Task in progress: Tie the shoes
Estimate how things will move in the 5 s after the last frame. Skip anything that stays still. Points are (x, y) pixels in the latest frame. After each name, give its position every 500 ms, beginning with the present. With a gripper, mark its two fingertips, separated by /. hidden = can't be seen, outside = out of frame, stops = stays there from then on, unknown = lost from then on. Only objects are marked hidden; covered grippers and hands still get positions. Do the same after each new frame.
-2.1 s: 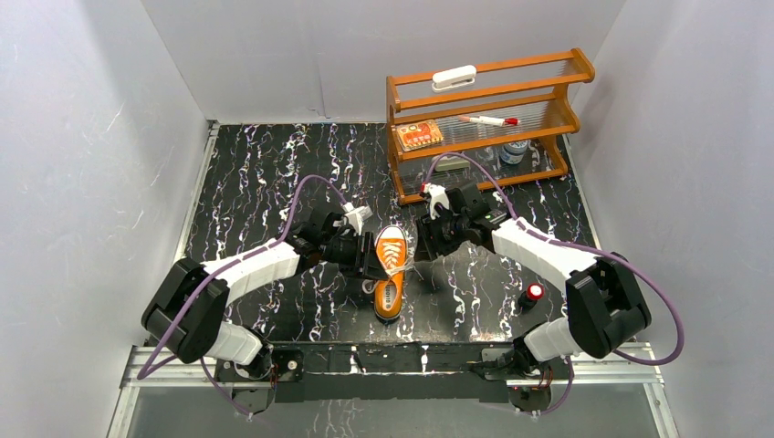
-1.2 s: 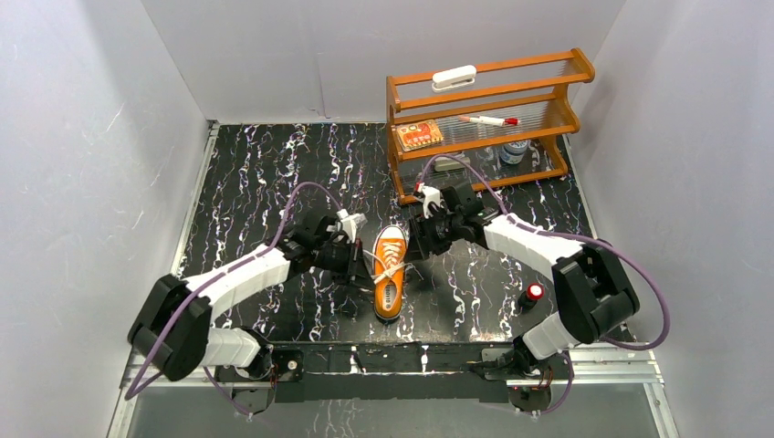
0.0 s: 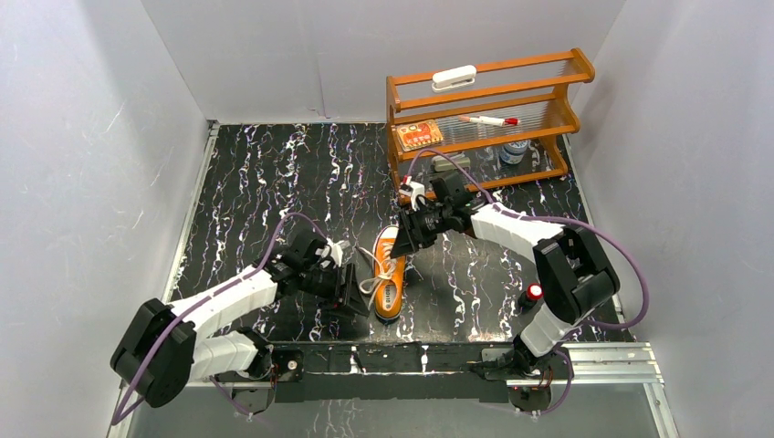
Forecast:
robot's left gripper: (355, 316)/(368, 313) (353, 288)/(366, 282) (356, 287)/(370, 282) (363, 290)/(371, 287) (366, 289)/(369, 287) (363, 296)/(364, 296) (360, 298)/(362, 298) (356, 299)/(358, 298) (352, 297)/(357, 295) (327, 279)/(348, 273) (358, 275)/(375, 269)
robot's right gripper: (390, 255)/(398, 251) (389, 257)/(400, 257) (376, 256)/(396, 261) (374, 263)/(396, 266) (384, 263)/(390, 264) (399, 262)/(399, 262) (408, 257)/(408, 257) (416, 260)/(416, 260) (420, 259)/(420, 259) (411, 234)/(430, 235) (410, 241)/(428, 242)

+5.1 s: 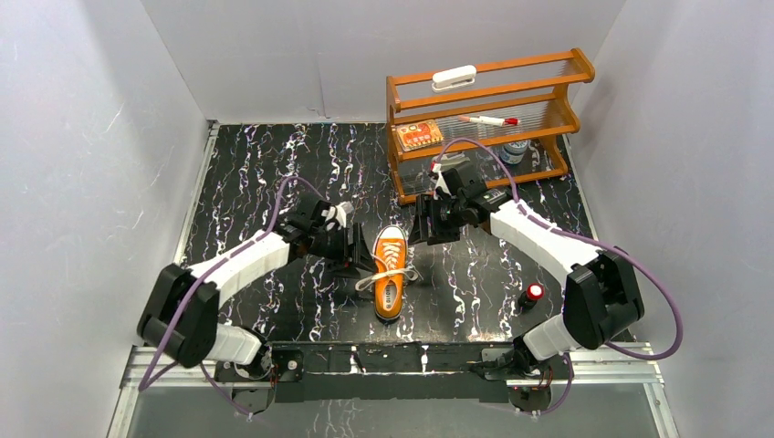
robot's left gripper: (360, 276)/(377, 269) (377, 284)/(379, 283) (356, 317)/(357, 316) (353, 326)/(355, 325) (348, 323)/(362, 315) (357, 296)/(372, 288) (358, 297)/(370, 290) (359, 296)/(365, 292) (364, 294)/(365, 293) (353, 298)/(354, 297) (340, 294)/(347, 291)
robot's right gripper: (410, 241)/(428, 242) (410, 241)/(427, 241) (396, 249)/(416, 254) (374, 255)/(397, 255) (375, 265)/(389, 262) (385, 262)/(385, 262) (388, 258)/(388, 258) (388, 259)/(388, 259) (398, 257)/(398, 257) (422, 269)/(422, 269) (423, 266)/(425, 266)

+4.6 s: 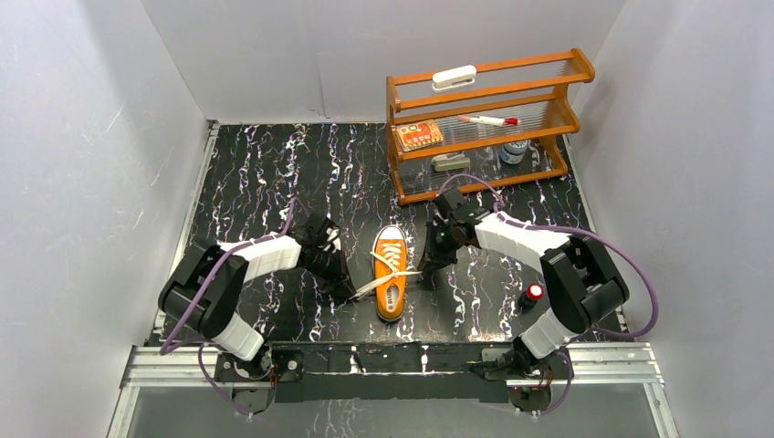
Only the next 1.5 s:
robot's left gripper: (354, 298)/(355, 297) (347, 295)/(348, 294) (304, 239)/(335, 229) (234, 100)/(272, 98)
robot's right gripper: (421, 269)/(421, 269) (423, 267)/(423, 267) (435, 199)/(468, 196) (514, 119)/(559, 109)

